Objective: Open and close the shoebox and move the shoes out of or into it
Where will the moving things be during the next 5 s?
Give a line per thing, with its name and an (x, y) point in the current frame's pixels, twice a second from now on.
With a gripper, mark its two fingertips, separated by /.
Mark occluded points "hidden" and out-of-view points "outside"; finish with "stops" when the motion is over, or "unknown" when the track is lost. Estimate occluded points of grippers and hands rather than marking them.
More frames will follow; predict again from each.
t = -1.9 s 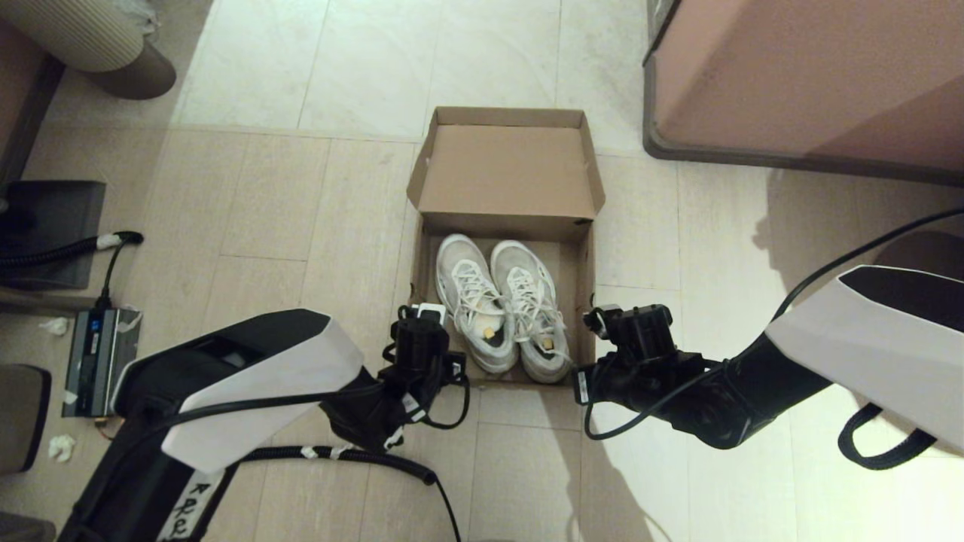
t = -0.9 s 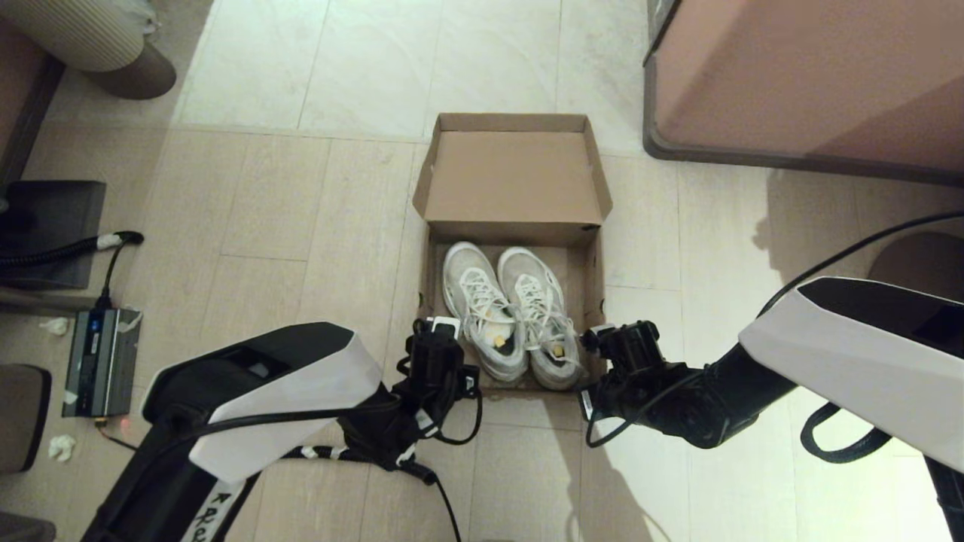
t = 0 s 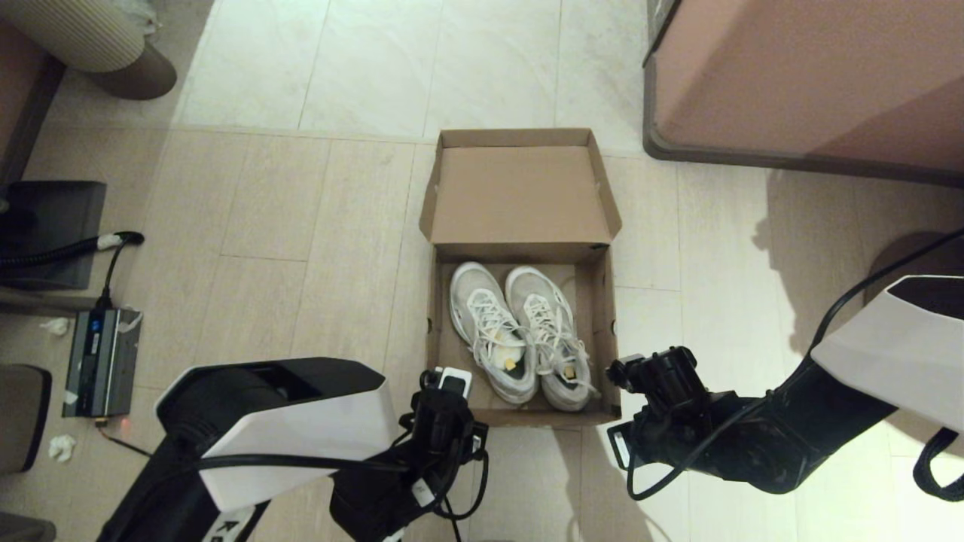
brown cardboard shoebox: (521, 277) (521, 277) (528, 286) (534, 296) (535, 298) (535, 298) (535, 298) (534, 296) (533, 294) (533, 294) (538, 301)
white sneaker: (491, 331) (491, 331) (495, 339) (499, 349) (500, 351) stops
white sneaker: (548, 337) (548, 337) (552, 348) (558, 360) stops
robot's left gripper: (462, 415)/(464, 415) (467, 409)/(469, 410) (467, 410)/(469, 410) (457, 428)/(459, 429) (464, 389)/(466, 389) (422, 262)/(424, 262) (416, 218)/(418, 217) (429, 249)/(430, 249) (435, 267)/(436, 267) (439, 278)/(441, 278) (446, 287)/(447, 287)
robot's right gripper: (619, 431)/(621, 431) (603, 412)/(605, 412) (598, 427)/(600, 427) (610, 453)/(611, 452) (609, 419)/(611, 418) (648, 305)/(650, 305) (660, 254)/(661, 255) (631, 245)/(632, 246) (612, 251)/(612, 252) (613, 246)/(613, 248) (613, 262)/(612, 263)

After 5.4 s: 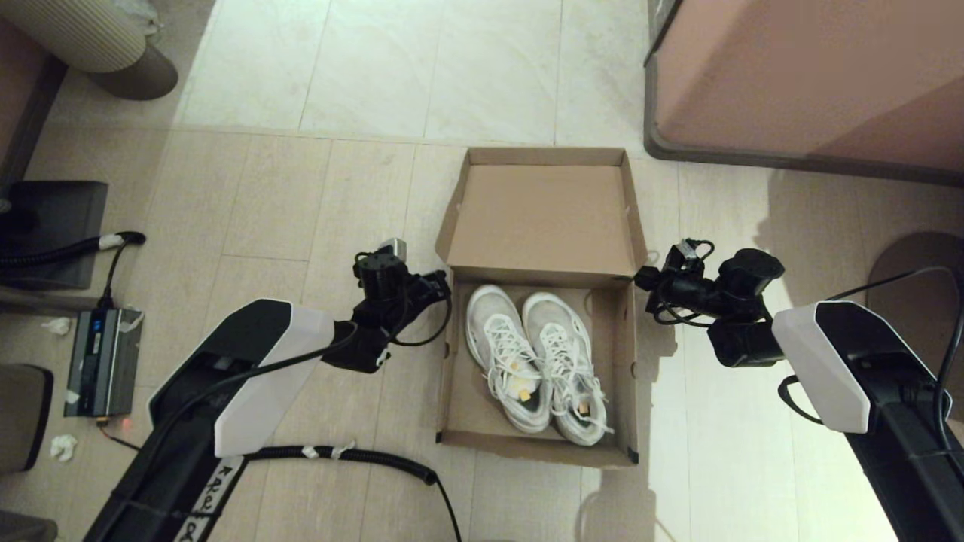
brown cardboard shoebox: (542, 307) (543, 309) (544, 310) (545, 312) (545, 312) (545, 312) (545, 312) (545, 297) (548, 279) (558, 259) (567, 263)
robot's left gripper: (448, 290)/(449, 290) (439, 306)/(440, 306) (436, 305)/(437, 305) (429, 287)/(430, 287) (423, 254)/(425, 253) (430, 262)/(431, 261) (440, 262)/(441, 262) (450, 264)/(452, 264) (454, 267)/(456, 267) (458, 271)/(460, 271) (458, 275)/(459, 275)
robot's right gripper: (613, 263)/(612, 264) (617, 266)/(616, 268) (621, 261)/(621, 262) (643, 261)/(644, 262) (685, 232)/(686, 233) (646, 238)/(647, 239) (629, 247)/(630, 248) (618, 235)/(618, 236) (622, 225)/(622, 227) (626, 227)/(626, 228) (632, 211)/(631, 212)

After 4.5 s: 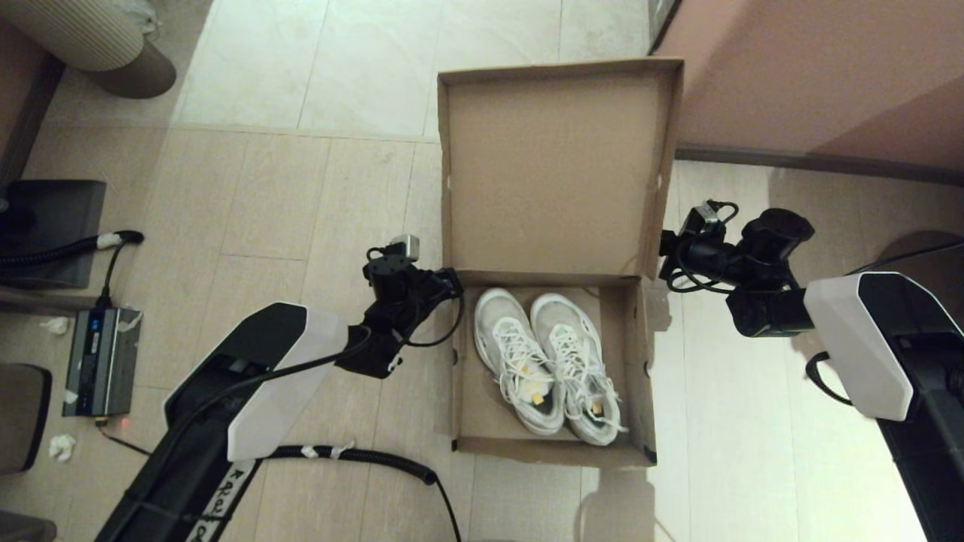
brown cardboard shoebox: (557, 259) (566, 263) (575, 267) (578, 270) (578, 278) (577, 311) (575, 344) (565, 367) (556, 367) stops
robot's left gripper: (458, 271)/(460, 271) (458, 275)/(459, 274) (455, 270)/(456, 270) (446, 261)/(448, 261) (434, 256)/(436, 256) (411, 150)/(413, 150) (441, 161)/(442, 160) (463, 164)/(464, 163) (465, 169)/(467, 168) (328, 139)/(330, 138) (15, 304)/(19, 302)
robot's right gripper: (626, 226)/(626, 228) (631, 212)/(631, 214) (657, 166)/(656, 168) (682, 136)/(680, 139) (681, 142)/(679, 145) (689, 149)/(688, 151) (695, 188)/(694, 191) (715, 214)/(714, 217) (705, 161)/(704, 164) (660, 252)/(661, 254) (839, 228)/(840, 230)

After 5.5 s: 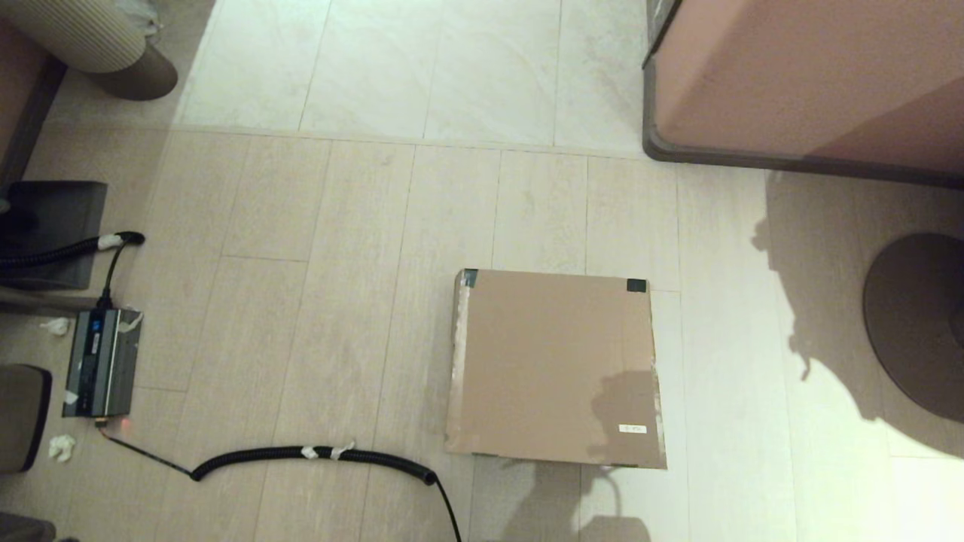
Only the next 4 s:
robot's left gripper: (55, 540)/(59, 540) outside outside outside outside outside outside outside outside

